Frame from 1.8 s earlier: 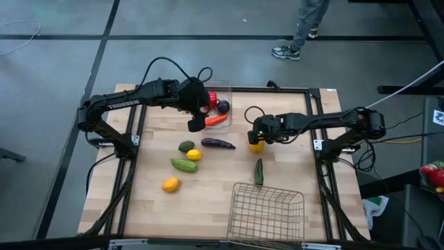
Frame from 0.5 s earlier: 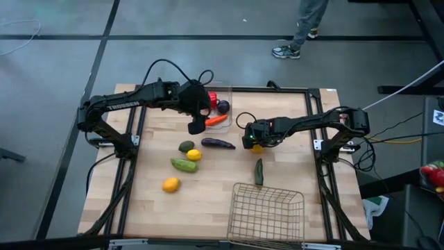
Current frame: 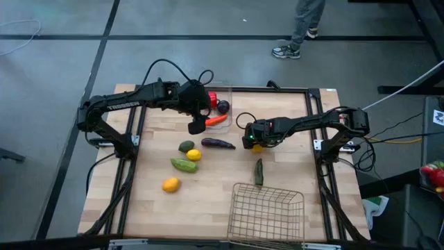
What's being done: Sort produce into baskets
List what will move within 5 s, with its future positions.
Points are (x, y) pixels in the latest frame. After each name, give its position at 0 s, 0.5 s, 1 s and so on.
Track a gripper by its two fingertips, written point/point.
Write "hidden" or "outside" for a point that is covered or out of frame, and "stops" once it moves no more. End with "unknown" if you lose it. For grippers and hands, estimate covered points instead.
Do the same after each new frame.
yellow bell pepper: (257, 144) (257, 144) (241, 134) (227, 119) (218, 105) (213, 103) (211, 103) (210, 103) (210, 113) stops
robot's left gripper: (207, 107)/(209, 118) (204, 106)/(205, 118) (182, 101)/(184, 113) (176, 106)/(178, 118) (187, 109)/(189, 121) (198, 120)/(199, 132) (199, 123)/(200, 135) stops
robot's right gripper: (249, 144)/(264, 142) (250, 145)/(262, 142) (237, 144)/(248, 138) (222, 127)/(228, 114) (217, 108)/(224, 97) (209, 111)/(216, 100) (209, 108)/(216, 98) (209, 108)/(216, 98) (208, 109)/(216, 97) (209, 105)/(217, 92) (231, 102)/(238, 87)

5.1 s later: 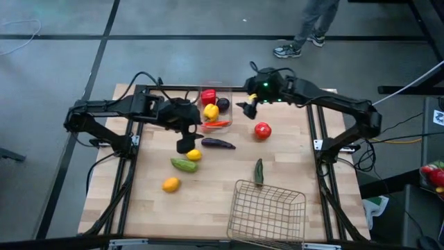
long purple eggplant: (218, 144) (218, 144) (218, 144) (218, 144) (218, 144) (218, 144) (218, 144) (217, 148) (216, 151) (219, 147) (217, 128)
white garlic bulb: (195, 102) (195, 102) (195, 102) (195, 102) (195, 102) (195, 102) (195, 102) hidden hidden (153, 138) (153, 138)
robot's left gripper: (202, 124)/(203, 136) (219, 132)/(219, 144) (226, 140)/(226, 151) (228, 141)/(229, 151) (229, 140)/(229, 150) (229, 141)/(229, 148) (228, 144)/(228, 149) (228, 151)/(228, 156) (229, 149)/(228, 155) (232, 146)/(232, 150) (233, 122)/(233, 127)
robot's right gripper: (237, 104)/(243, 88) (256, 125)/(260, 107) (268, 141)/(272, 125) (268, 147)/(273, 132) stops

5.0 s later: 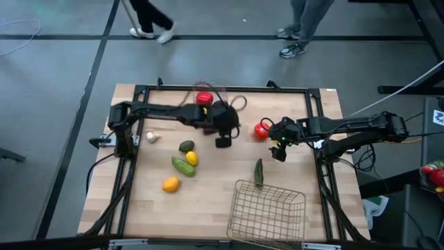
long purple eggplant: (217, 128) (211, 123) (205, 117) (208, 121) stops
dark green cucumber: (259, 173) (259, 173) (259, 173) (259, 173) (259, 173) (259, 173) (259, 173) (259, 173) (262, 176) (265, 177) (268, 178)
robot's left gripper: (233, 122)/(233, 127) (222, 101)/(224, 106) (218, 111)/(220, 115) stops
robot's right gripper: (269, 149)/(273, 134) (269, 149)/(273, 134) (269, 149)/(273, 134) (268, 149)/(273, 134) (268, 152)/(273, 138) (262, 151)/(270, 140) (260, 158)/(270, 150) (254, 166)/(265, 159) (254, 173)/(265, 165) (257, 171)/(263, 167) (258, 170)/(261, 168)

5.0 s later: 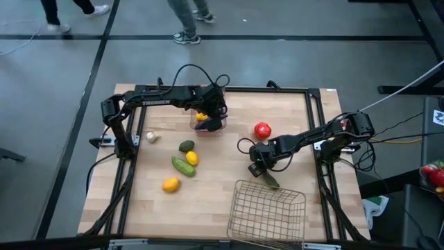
dark green cucumber: (268, 178) (264, 176) (255, 164) (233, 135) (223, 120) (214, 106) (214, 106) stops
robot's left gripper: (218, 109)/(220, 117) (220, 105)/(223, 114) (213, 100)/(215, 109) (188, 94)/(192, 103) (174, 95)/(178, 104) stops
robot's right gripper: (258, 170)/(261, 168) (253, 170)/(256, 167) (242, 157)/(244, 154) (223, 130)/(225, 127) (212, 96)/(214, 93) (210, 92)/(212, 90) (211, 95)/(214, 92) stops

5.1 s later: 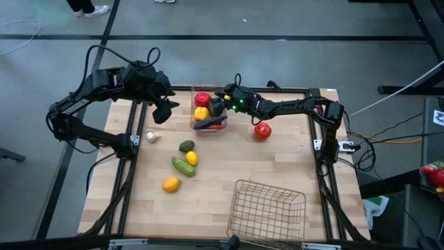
robot's left gripper: (175, 95)/(178, 104) (175, 95)/(178, 104) (171, 99)/(175, 108) (175, 113)/(178, 123) (186, 129)/(186, 140) (186, 136)/(185, 147) (186, 143)/(186, 153) (189, 148)/(187, 157) (195, 152)/(191, 160) (200, 154)/(195, 162) (199, 154)/(196, 162)
robot's right gripper: (210, 97)/(216, 92) (206, 102)/(215, 94) (206, 103)/(214, 95) (207, 106)/(212, 94) (224, 115)/(227, 101) (244, 131)/(245, 115) (253, 153)/(251, 136) (255, 163)/(251, 146) stops

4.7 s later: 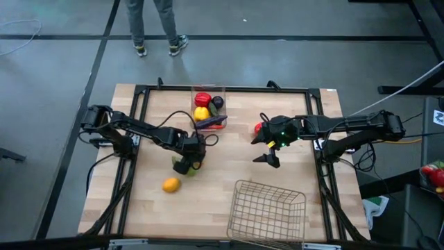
yellow lemon: (195, 161) (198, 160) (200, 159) (206, 158) (220, 157) (234, 167) (241, 192) (263, 210) (259, 218) stops
robot's left gripper: (200, 154)/(195, 162) (199, 154)/(197, 161) (201, 154)/(200, 161) (206, 154)/(205, 161) (219, 151)/(219, 158) (232, 160)/(231, 168) (241, 182)/(240, 190) (242, 187)/(240, 194) (243, 174)/(242, 182) (215, 155)/(215, 162) (199, 156)/(200, 163)
robot's right gripper: (253, 161)/(251, 144) (253, 161)/(251, 144) (253, 161)/(251, 144) (253, 161)/(251, 144) (253, 161)/(251, 144) (251, 157)/(248, 140) (251, 156)/(247, 137) (251, 156)/(247, 137) (248, 146)/(248, 127) (251, 147)/(252, 129) (252, 148)/(252, 129)

